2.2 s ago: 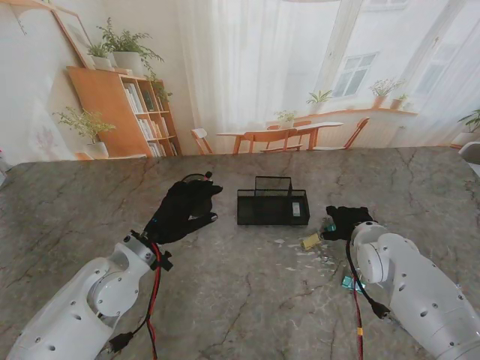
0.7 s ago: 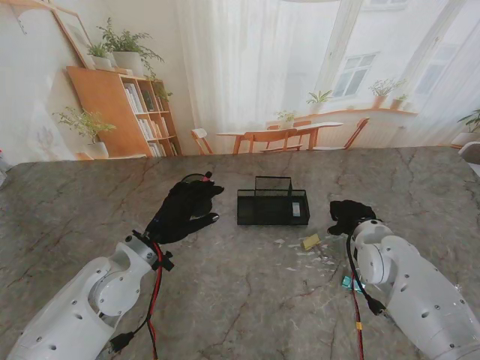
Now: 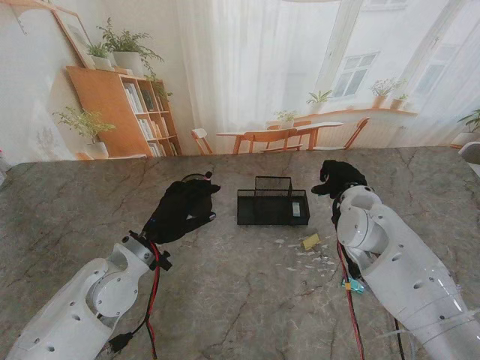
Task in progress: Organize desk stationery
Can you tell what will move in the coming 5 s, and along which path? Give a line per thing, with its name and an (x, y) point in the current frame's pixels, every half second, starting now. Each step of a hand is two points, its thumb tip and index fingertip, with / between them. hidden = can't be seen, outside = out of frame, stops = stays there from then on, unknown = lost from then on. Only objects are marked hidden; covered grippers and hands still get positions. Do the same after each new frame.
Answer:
teal binder clip: hidden (293, 176) (274, 176) (269, 179) (270, 180) (271, 187) (273, 204) stops
right black-gloved robot hand: (313, 190)/(323, 178) (283, 173)/(291, 166) (264, 174)/(272, 166) (260, 178)/(268, 169) (260, 178)/(268, 171) (258, 177)/(268, 168) (253, 171)/(266, 159) (254, 169)/(264, 148) (279, 203)/(287, 171) (302, 241)/(315, 207) (301, 253)/(320, 226)

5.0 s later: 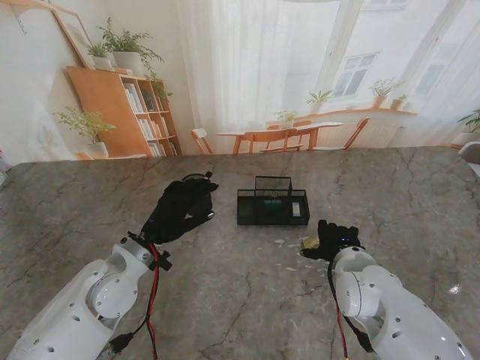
yellow binder clip: (311, 242) (311, 242) (310, 242) (311, 242) (313, 245) (317, 248) (314, 233) (298, 203) (281, 191) (273, 188) (274, 186)
right black-gloved robot hand: (301, 253)/(320, 226) (299, 251)/(315, 230) (299, 249)/(311, 234) (303, 246)/(311, 235) (307, 249)/(315, 237) (310, 253)/(320, 240) (304, 233)/(317, 223) (288, 201)/(300, 194) (271, 186)/(283, 181) (263, 182)/(273, 177) (262, 181)/(273, 175)

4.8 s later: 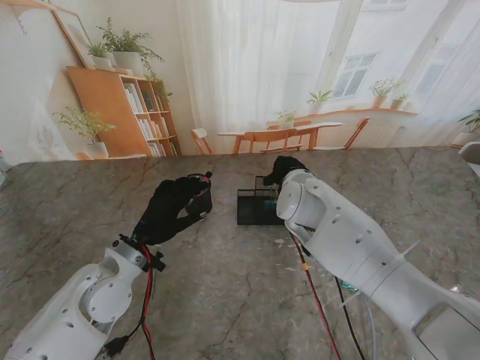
yellow binder clip: (274, 187) (275, 185) (277, 196) stops
right black-gloved robot hand: (263, 182)/(273, 176) (261, 180)/(274, 173) (249, 166)/(264, 151) (244, 169)/(250, 139) (279, 207)/(286, 170) (319, 250)/(333, 214) (335, 272)/(354, 238) (333, 290)/(354, 264) (338, 289)/(353, 271) (343, 287)/(354, 273) (343, 285)/(354, 271)

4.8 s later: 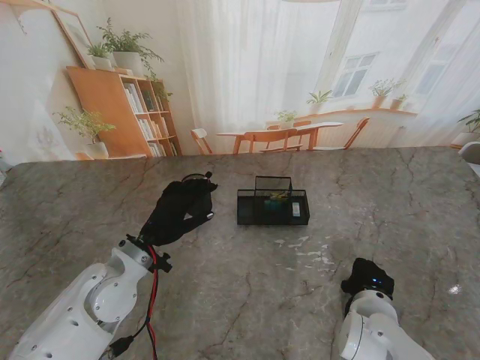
teal binder clip: hidden hidden (348, 282) (346, 281) (345, 279) hidden (343, 282) (343, 282) (342, 279) (338, 257) (318, 215)
right black-gloved robot hand: (343, 286)/(354, 272) (344, 284)/(354, 269) (345, 281)/(354, 266) (341, 276)/(353, 264) (332, 276)/(349, 265) (327, 271)/(346, 264) (331, 273)/(344, 265) (330, 273)/(345, 265) (329, 269)/(345, 263) (326, 247)/(341, 243) (307, 205)/(321, 201)

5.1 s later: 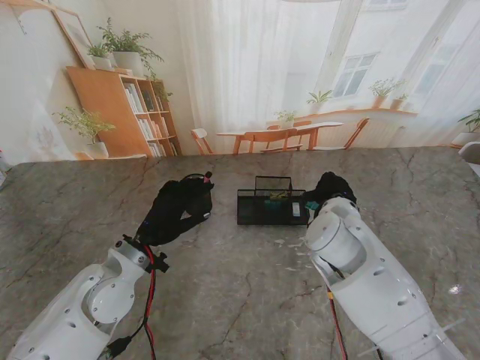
teal binder clip: (313, 205) (284, 192) (271, 184) (265, 182) (266, 180) (271, 181) (266, 190) stops
right black-gloved robot hand: (303, 196)/(317, 192) (274, 184)/(286, 179) (260, 178)/(271, 171) (253, 176)/(264, 169) (255, 175)/(264, 169) (260, 174)/(269, 166) (250, 171)/(264, 159) (243, 160)/(256, 146) (247, 180)/(246, 150) (254, 194)/(248, 162) (261, 200)/(253, 172)

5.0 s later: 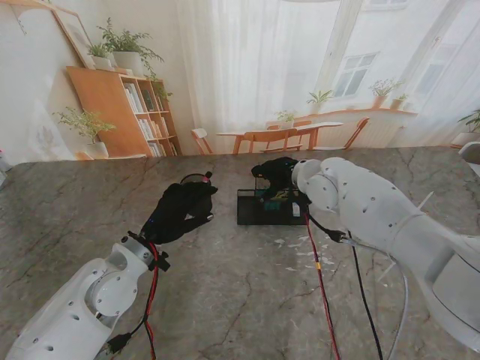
teal binder clip: (273, 204) (276, 208) (283, 215) (309, 226) (334, 236) (351, 242) (360, 245) (360, 245) (359, 245) (349, 248) (346, 249)
yellow binder clip: (277, 196) (282, 201) (291, 208) (317, 218) (342, 228) (358, 233) (366, 236) (367, 236) (365, 236) (356, 240) (354, 241)
teal binder clip: (265, 192) (267, 197) (274, 203) (300, 213) (325, 222) (341, 227) (350, 230) (350, 230) (349, 230) (340, 232) (337, 233)
black mesh desk organizer: (273, 203) (276, 207) (283, 214) (309, 225) (335, 235) (352, 241) (362, 244) (362, 245) (361, 245) (350, 247) (347, 248)
left black-gloved robot hand: (212, 217)/(217, 190) (212, 218)/(218, 191) (213, 218)/(218, 192) (216, 220)/(222, 194) (220, 221)/(225, 195) stops
right black-gloved robot hand: (262, 200)/(253, 173) (272, 201)/(261, 181) (282, 208)/(268, 188) (309, 219)/(294, 197) (335, 230)/(319, 206) (353, 235)/(336, 212) (363, 238)/(345, 215) (363, 239)/(346, 216) (358, 239)/(345, 216) (346, 241)/(336, 216) (344, 241)/(332, 215)

